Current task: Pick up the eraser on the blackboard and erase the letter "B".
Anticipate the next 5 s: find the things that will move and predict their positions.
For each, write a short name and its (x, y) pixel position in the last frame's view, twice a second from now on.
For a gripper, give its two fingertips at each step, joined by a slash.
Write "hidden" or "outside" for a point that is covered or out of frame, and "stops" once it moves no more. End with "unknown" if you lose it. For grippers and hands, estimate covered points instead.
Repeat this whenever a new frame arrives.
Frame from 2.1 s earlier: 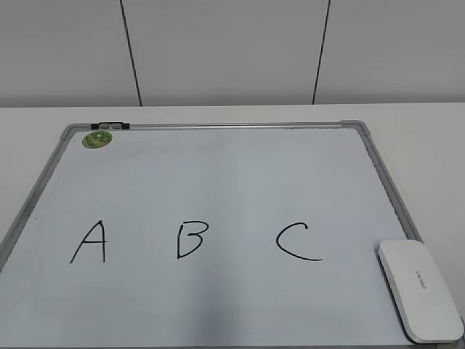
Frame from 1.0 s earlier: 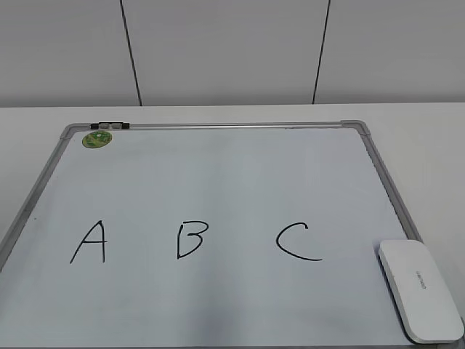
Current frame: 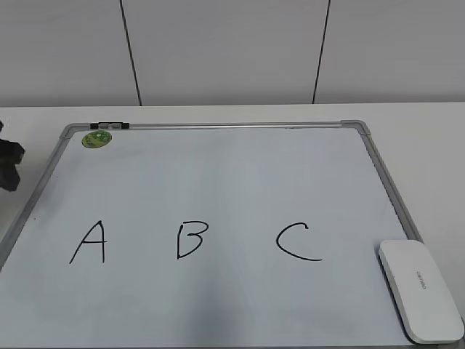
robot's left gripper: outside/(33, 181) (23, 194)/(46, 197) (28, 202)/(46, 204) (30, 203)/(48, 205) (37, 208)/(49, 208) (46, 213)/(47, 213) stops
robot's right gripper: outside outside outside outside outside outside outside outside outside (461, 278)/outside (425, 285)/outside

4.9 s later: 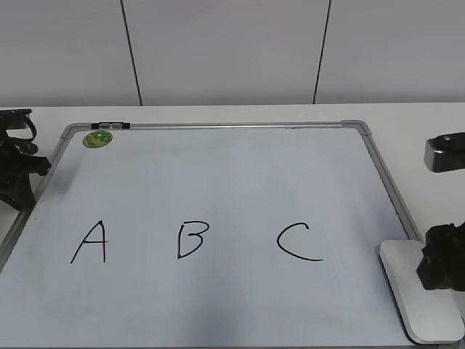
white eraser: (420, 291) (420, 291) (420, 291) (415, 275) (407, 250) (399, 224) (352, 196) (255, 214) (226, 232) (212, 243) (199, 254)
robot's left gripper: (47, 214)/(48, 214) (47, 214)/(48, 214) (47, 214)/(49, 214) (47, 214)/(49, 214) (48, 214)/(49, 214) (49, 213)/(50, 213) (51, 213)/(52, 213) (54, 212)/(55, 212) stops
robot's right gripper: (432, 288)/outside (408, 291)/(454, 278) (399, 297)/(449, 287) (395, 294)/(446, 286) (399, 302)/(443, 295) (403, 262)/(447, 253) (329, 203)/(367, 191) (234, 218)/(265, 201) (206, 238)/(235, 218) (203, 247)/(229, 224) (171, 279)/(197, 247)

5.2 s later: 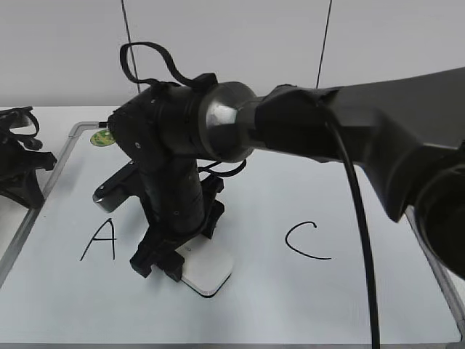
white eraser: (193, 259) (215, 239) (235, 210) (240, 192) (239, 207) (238, 222) (237, 214) (237, 193) (236, 173) (276, 167) (344, 171)
robot's right gripper: (176, 273)/(201, 241) (202, 246)/(227, 220) (218, 233)/(244, 210) (237, 155)/(268, 137) (271, 142)/(302, 130) (228, 209)/(256, 192) (212, 237)/(239, 218) (163, 274)/(192, 248) (198, 187)/(222, 161) (272, 157)/(298, 139) (355, 167)/(386, 156)

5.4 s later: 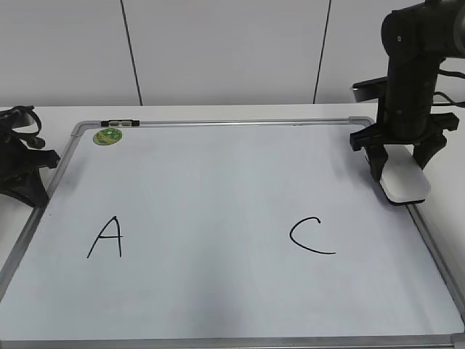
white eraser: (397, 174) (399, 179) (400, 184) (397, 189) (395, 193) (394, 195) stops
robot's left gripper: (60, 211)/(62, 211) (60, 211)/(62, 211) (60, 211)/(62, 211) (60, 211)/(62, 211) (60, 211)/(62, 211) (60, 211)/(62, 211) (53, 208)/(71, 205) (32, 156)/(62, 153) outside outside outside
robot's right gripper: (378, 178)/(412, 170) (370, 182)/(404, 176) (380, 187)/(417, 182) (375, 194)/(412, 190) (375, 198)/(411, 194) (373, 204)/(413, 199) (375, 183)/(415, 176) (381, 137)/(423, 130) (409, 78)/(458, 73) outside outside

